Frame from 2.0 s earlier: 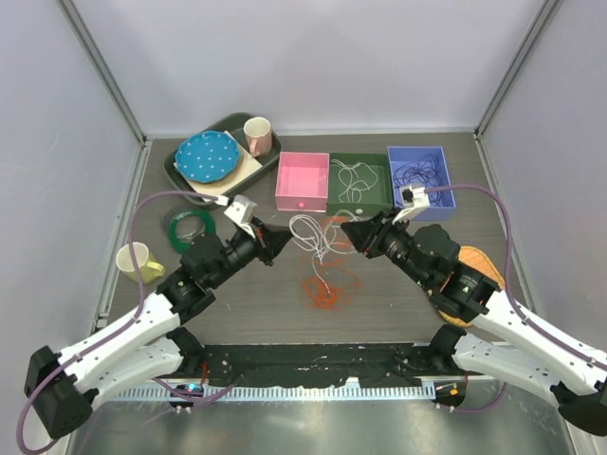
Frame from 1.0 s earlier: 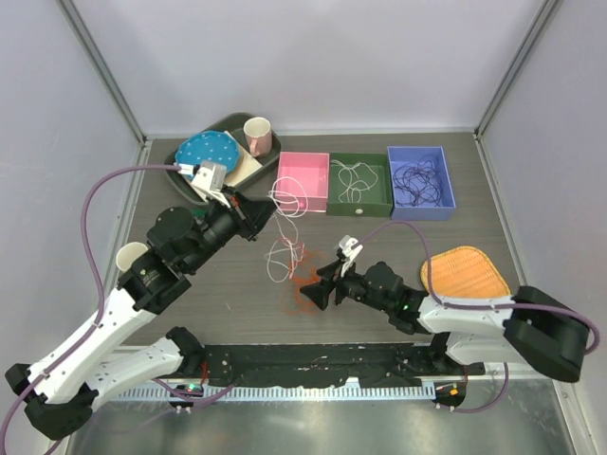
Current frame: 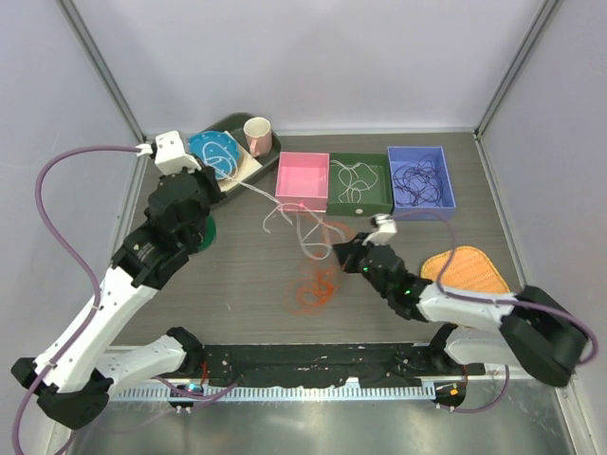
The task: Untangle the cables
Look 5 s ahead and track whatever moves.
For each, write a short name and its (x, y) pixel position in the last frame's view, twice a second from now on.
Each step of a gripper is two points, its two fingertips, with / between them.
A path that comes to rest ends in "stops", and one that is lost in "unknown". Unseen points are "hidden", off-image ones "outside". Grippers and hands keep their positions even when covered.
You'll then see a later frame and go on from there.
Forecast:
white cable: (242, 182) (199, 185) (207, 195) (198, 206) (253, 171) (337, 166) (366, 175) stops
white cable: (311, 230) (369, 254) (411, 242) (438, 239) (396, 242) (381, 243) (381, 243) (356, 255) (330, 268) (318, 275) (318, 276)
orange cable: (319, 271) (330, 250) (349, 250) (384, 269) (388, 279) (386, 280) (386, 280) (371, 289) (355, 299) (347, 303) (346, 302)
orange cable: (315, 290) (354, 278) (381, 278) (392, 278) (389, 283) (388, 284) (388, 284) (374, 293) (360, 303) (353, 307) (353, 307)
robot's left gripper: (209, 166)/(210, 166) (165, 174)/(166, 173) (154, 177)/(155, 176) (154, 176)/(155, 175) (244, 160)/(244, 160) (343, 139)/(344, 139) (349, 156)/(378, 164) (329, 176)/(359, 190) (268, 234)/(299, 241) (265, 246)/(298, 248) (286, 261)/(316, 265)
robot's right gripper: (335, 246)/(336, 246) (411, 257)/(411, 257) (450, 262)/(451, 262) (461, 262)/(462, 262) (392, 253)/(393, 253) (386, 257)/(387, 257) (388, 258)/(388, 258) (387, 259)/(388, 260) (351, 275)/(352, 275) (318, 296)/(331, 286) (334, 278)/(356, 264)

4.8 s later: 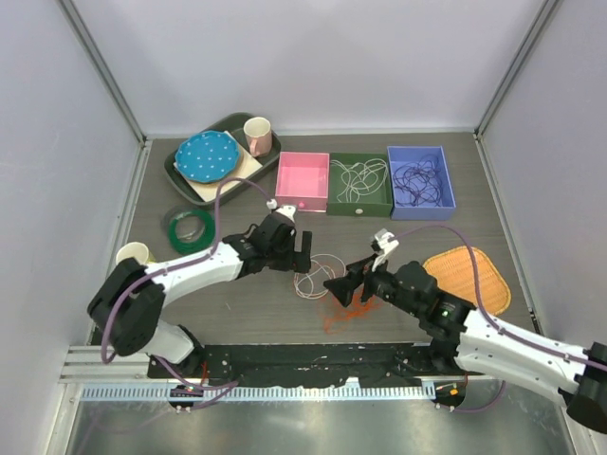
white cable: (318, 276) (318, 276) (318, 276) (318, 275) (316, 270) (286, 249) (257, 235) (208, 223) (267, 191) (324, 144) (356, 149)
orange cable: (346, 302) (346, 302) (346, 302) (346, 302) (346, 301) (343, 295) (364, 282) (401, 273) (386, 275) (381, 276) (380, 277)
orange cable: (353, 307) (353, 307) (353, 307) (353, 307) (353, 307) (351, 304) (380, 289) (404, 282) (389, 282) (382, 283) (381, 283)
robot's left gripper: (279, 260)/(309, 264) (292, 257)/(320, 261) (303, 257)/(320, 259) (306, 265)/(316, 267) (299, 258)/(300, 258) (273, 228)/(274, 228) (198, 206)/(199, 205) (172, 194)/(173, 193) (237, 151)/(238, 151) (308, 98)/(308, 98) (354, 104)/(355, 104)
robot's right gripper: (325, 282)/(346, 267) (337, 279)/(361, 268) (339, 280)/(364, 270) (339, 279)/(365, 269) (338, 285)/(362, 274) (337, 291)/(346, 286) (393, 263)/(394, 263) (419, 262)/(420, 262) (390, 264)/(390, 264) (385, 266)/(386, 266) (383, 263)/(384, 263)

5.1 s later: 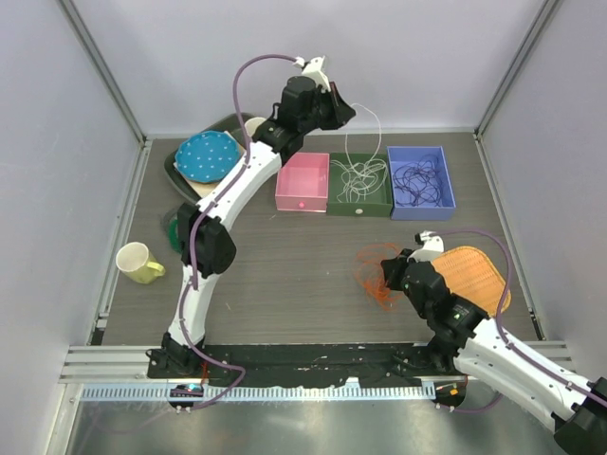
white cable: (363, 157) (362, 174) (363, 183) stops
orange cable: (380, 277) (380, 277) (380, 277) (379, 277) (357, 285) (337, 287) (332, 284) (328, 264) (252, 256) (245, 256) (243, 257)
orange cable: (381, 283) (381, 283) (381, 283) (380, 284) (360, 292) (340, 292) (335, 290) (341, 272) (284, 267) (275, 268) (273, 268)
robot's left gripper: (353, 112)/(354, 112) (348, 149)/(348, 149) (346, 162)/(363, 165) (345, 156)/(376, 167) (293, 228)/(323, 239) (285, 265)/(311, 272) (300, 280)/(310, 282) (286, 246)/(287, 246) (210, 244)/(211, 243) (219, 244)/(220, 243) (218, 244)/(219, 243)
robot's right gripper: (384, 263)/(384, 263) (384, 265)/(385, 266) (384, 266)/(385, 266) (384, 266)/(385, 266) (365, 272)/(366, 272) (328, 271)/(328, 271) (330, 270)/(330, 269) (348, 247)/(349, 247) (393, 258)/(393, 258) (311, 275)/(318, 269) (258, 282)/(266, 263)

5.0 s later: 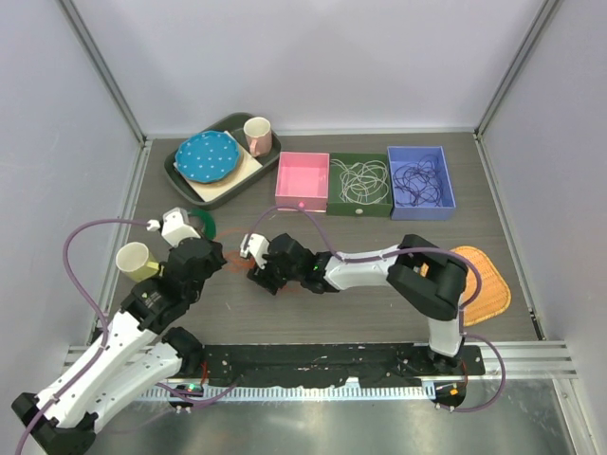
orange cable: (243, 257) (237, 248) (256, 241) (256, 246) (187, 260) (215, 240) (259, 193) (311, 129) (315, 96) (309, 98) (299, 121)
orange cable: (273, 268) (284, 264) (368, 246) (423, 258) (431, 263) (420, 261) (414, 262) stops
robot's left gripper: (218, 244)/(219, 243) (208, 246)/(209, 245) (187, 249)/(188, 249) (174, 245)/(175, 244) (146, 247)/(146, 246) (190, 227)/(191, 227) (253, 156)/(254, 155) (283, 83)/(284, 83) (302, 48)/(303, 48) (289, 29)/(290, 29) (285, 54)/(286, 54)
robot's right gripper: (259, 281)/(267, 263) (279, 259)/(279, 259) (402, 236)/(403, 236) (423, 245)/(424, 246) (445, 253)/(449, 258) (416, 242)/(421, 246) (399, 253)/(403, 256) stops

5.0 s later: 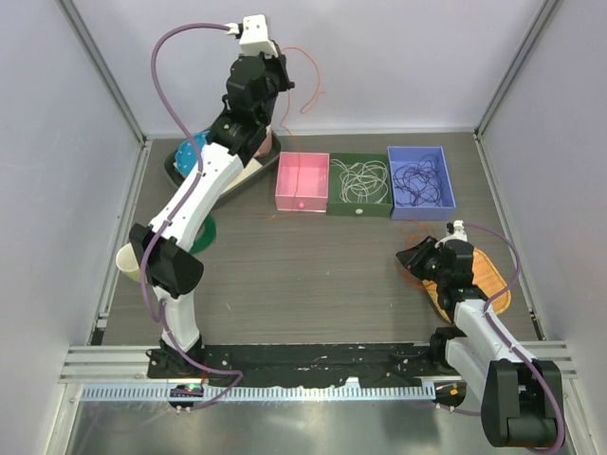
orange cable: (298, 123) (293, 114) (295, 99) (296, 97) (304, 110) (311, 136) (306, 164) (306, 177) stops
robot's left gripper: (282, 56)/(283, 55) (278, 38)/(279, 37) (269, 26)/(270, 25) (269, 21)/(270, 21) (287, 40)/(288, 40) (288, 91)/(289, 91) (285, 120)/(286, 120) (288, 157)/(291, 156) (276, 169)/(306, 167) (270, 187)/(300, 185) (278, 253)/(303, 255)
robot's right gripper: (398, 254)/(402, 257) (398, 255)/(402, 258) (398, 255)/(403, 258) (398, 255)/(403, 258) (399, 255)/(403, 258) (399, 255)/(403, 258) (398, 254)/(403, 257) (398, 254)/(403, 257) (398, 254)/(403, 257) (396, 254)/(396, 254) (357, 260)/(360, 260)

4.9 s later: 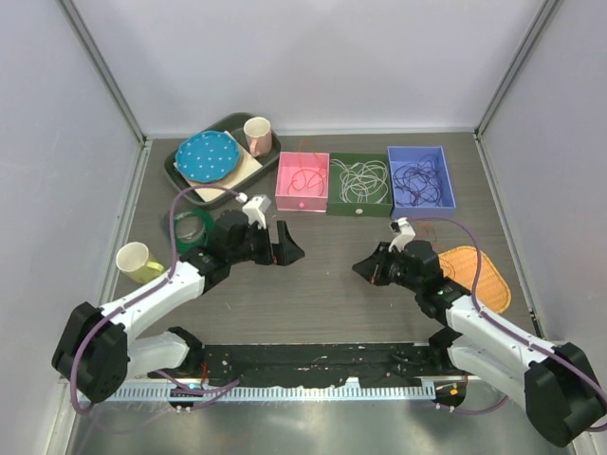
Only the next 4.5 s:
orange cable: (414, 265) (413, 266) (408, 268) (329, 265) (301, 265) (311, 267) (271, 243) (280, 217) (301, 164) (304, 175)
robot's left gripper: (278, 249)/(303, 251) (271, 252)/(296, 253) (267, 251)/(292, 252) (283, 259)/(304, 265) (294, 264)/(303, 268) (295, 254)/(296, 254) (273, 214)/(273, 214) (275, 183)/(276, 183) (291, 129)/(292, 129) (301, 134)/(302, 134)
robot's right gripper: (356, 266)/(356, 266) (406, 242)/(430, 254) (402, 247)/(403, 247) (310, 247)/(311, 247) (297, 239)/(297, 238) (337, 230)/(341, 229) (359, 241)/(390, 240) (370, 240)/(403, 243) (381, 251)/(413, 258) (388, 249)/(419, 259)

